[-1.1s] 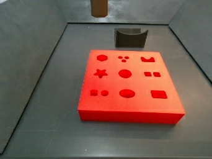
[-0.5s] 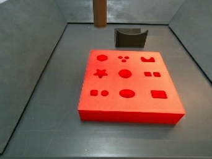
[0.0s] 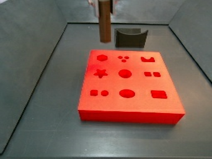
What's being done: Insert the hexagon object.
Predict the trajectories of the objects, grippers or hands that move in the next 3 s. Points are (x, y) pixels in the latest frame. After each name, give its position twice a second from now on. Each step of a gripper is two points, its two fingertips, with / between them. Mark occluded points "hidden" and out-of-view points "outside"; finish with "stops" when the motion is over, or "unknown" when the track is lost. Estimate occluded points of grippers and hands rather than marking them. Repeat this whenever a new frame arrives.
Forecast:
brown hexagonal peg: (105, 20) (103, 35) (101, 41) (101, 44) (100, 50) (99, 55) (99, 58)
robot gripper: (98, 17)/(113, 15) (96, 32)/(111, 30) (95, 39)/(109, 36) (94, 42)/(108, 40) (94, 47)/(107, 45) (93, 52)/(106, 50) (93, 56)/(106, 53)

